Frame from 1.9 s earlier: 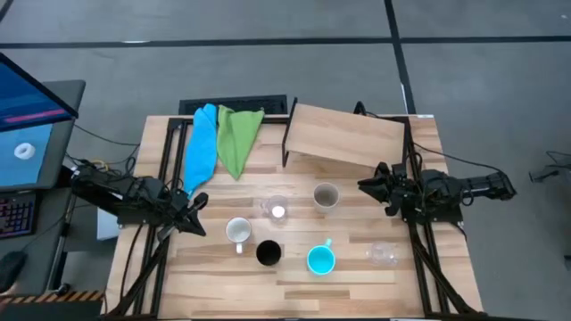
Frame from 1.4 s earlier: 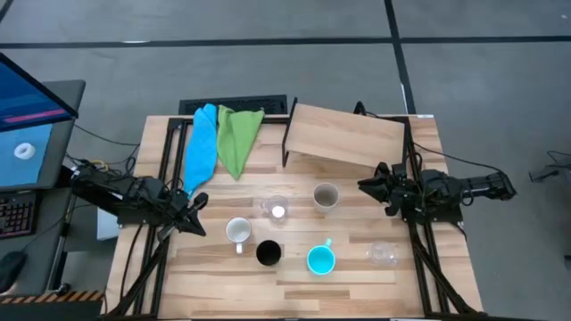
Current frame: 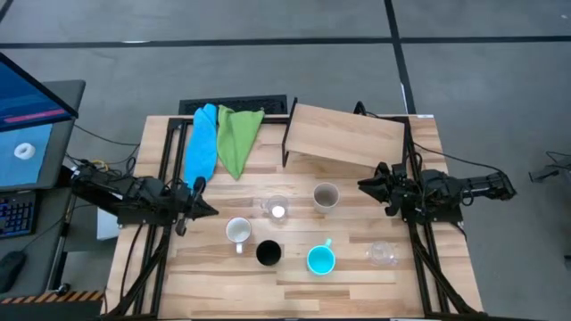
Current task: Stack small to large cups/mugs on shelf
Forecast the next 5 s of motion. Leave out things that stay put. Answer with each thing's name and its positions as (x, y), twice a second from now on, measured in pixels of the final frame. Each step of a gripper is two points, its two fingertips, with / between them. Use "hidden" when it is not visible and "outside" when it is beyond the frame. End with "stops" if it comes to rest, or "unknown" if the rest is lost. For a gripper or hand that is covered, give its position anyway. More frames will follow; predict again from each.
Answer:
robot's left gripper: (218, 214)/(218, 214) (221, 202)/(221, 202) (221, 185)/(221, 185) (220, 181)/(220, 181) (218, 175)/(218, 175) (203, 156)/(200, 158) (223, 173)/(224, 181) (245, 203)/(249, 218) (258, 221)/(260, 240) (265, 232)/(267, 250) (265, 236)/(267, 248)
robot's right gripper: (359, 188)/(358, 183) (359, 188)/(358, 183) (359, 188)/(358, 183) (359, 188)/(357, 184) (359, 187)/(358, 183) (386, 159)/(383, 152) (392, 153)/(391, 141) (385, 161)/(386, 149) (385, 168)/(384, 156) (385, 170)/(384, 158) (386, 172)/(384, 160)

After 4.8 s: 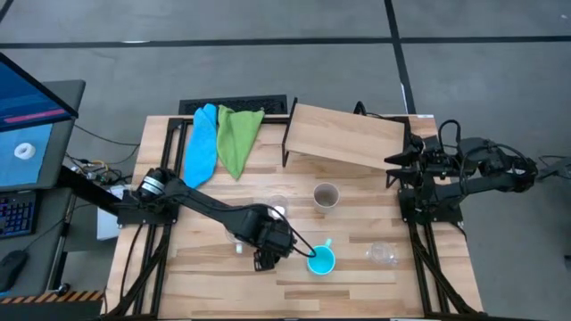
tall black cup: (269, 252) (278, 256) (287, 259) (280, 242) (264, 210) (232, 243) (264, 160) (270, 89) (237, 34) (249, 21) (271, 34)
robot's left gripper: (265, 233)/(268, 250) (266, 240)/(267, 243) (275, 246)/(275, 246) (283, 222)/(283, 222) (245, 184)/(245, 184) (220, 204)/(220, 204) (218, 195)/(218, 195) (242, 58)/(242, 58) (223, 27)/(223, 27) (204, 26)/(204, 26) (251, 49)/(251, 49)

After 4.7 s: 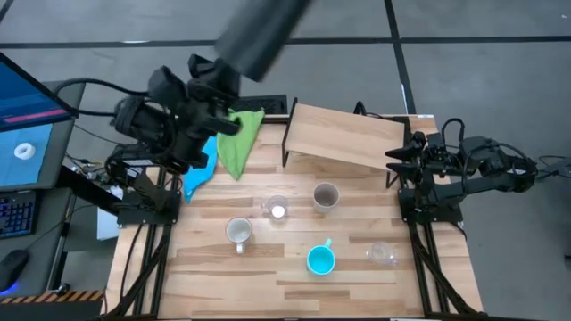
tall black cup: (266, 27) (274, 39) (255, 31) (239, 14) (298, 29) (294, 70) (303, 105) (305, 119) (302, 117) (299, 115) (298, 123)
robot's left gripper: (240, 39)/(240, 39) (243, 48)/(243, 48) (238, 50)/(238, 50) (215, 18)/(215, 18) (273, 27)/(273, 27) (275, 65)/(275, 65) (288, 101)/(288, 101) (287, 101)/(287, 101) (288, 104)/(288, 104) (287, 106)/(287, 106) (290, 117)/(290, 117)
robot's right gripper: (386, 165)/(385, 153) (386, 162)/(386, 150) (386, 150)/(389, 140) stops

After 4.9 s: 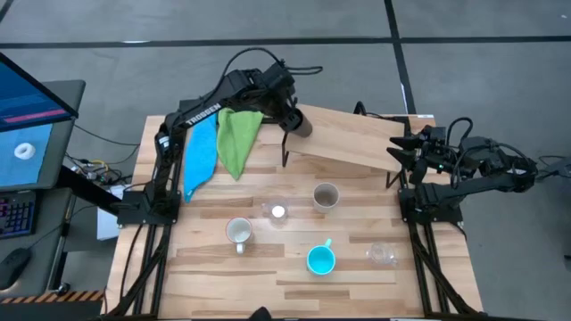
tall black cup: (297, 121) (302, 130) (299, 128) (299, 127) (303, 124) (306, 122) (305, 122) (305, 122) (305, 122) (305, 122) (343, 117)
robot's left gripper: (288, 114)/(288, 114) (290, 118)/(290, 118) (286, 118)/(286, 118) (287, 114)/(288, 116) (293, 107)/(297, 111) (297, 103)/(300, 107) (281, 89)/(286, 93) (271, 87)/(275, 91) stops
robot's right gripper: (386, 149)/(390, 139) (386, 149)/(390, 139) (386, 149)/(390, 139) (386, 149)/(390, 139) (386, 149)/(390, 139) (386, 144)/(389, 133) (357, 107)/(365, 101) (317, 112)/(324, 106) (308, 111)/(318, 104) (312, 113)/(319, 107) (328, 107)/(329, 106)

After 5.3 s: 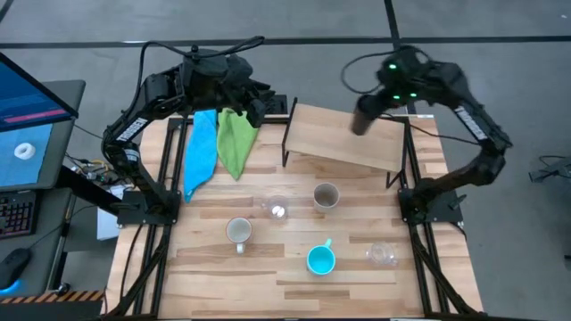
tall black cup: (365, 114) (390, 118) stops
robot's left gripper: (270, 87)/(274, 91) (271, 85)/(275, 90) (272, 85)/(275, 90) (272, 85)/(275, 90) (272, 84)/(275, 90) (272, 84)/(275, 90) (272, 84)/(275, 90) (272, 84)/(275, 90) (282, 106)/(284, 112) (305, 158)/(310, 165) (315, 183)/(323, 190)
robot's right gripper: (376, 102)/(376, 102) (404, 111)/(405, 111) (406, 108)/(406, 108) (406, 108)/(407, 108) (407, 109)/(408, 109) (405, 109)/(409, 109) (405, 108)/(409, 108) (401, 107)/(411, 107) (409, 87)/(419, 88) (422, 98)/(431, 96) (432, 108)/(440, 106)

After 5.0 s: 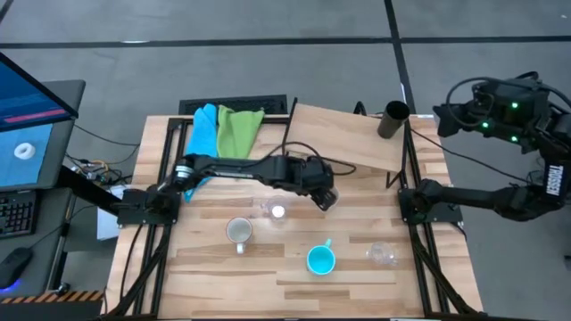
tall white cup: (326, 198) (326, 198) (334, 197) (341, 191) (324, 167) (315, 151) (327, 154) (285, 208) (181, 290) (187, 278) (298, 208)
robot's left gripper: (315, 183)/(323, 190) (317, 189)/(323, 195) (321, 192)/(322, 192) (339, 179)/(340, 179) (309, 154)/(309, 154) (303, 149)/(303, 149) (310, 140)/(310, 140) (288, 161)/(288, 161) (177, 262)/(176, 262) (183, 281)/(183, 282) (278, 135)/(278, 136)
robot's right gripper: (432, 108)/(440, 106) (440, 113)/(449, 110) (442, 114)/(450, 111) (442, 114)/(450, 111) (442, 114)/(450, 111) (442, 114)/(450, 111) stops

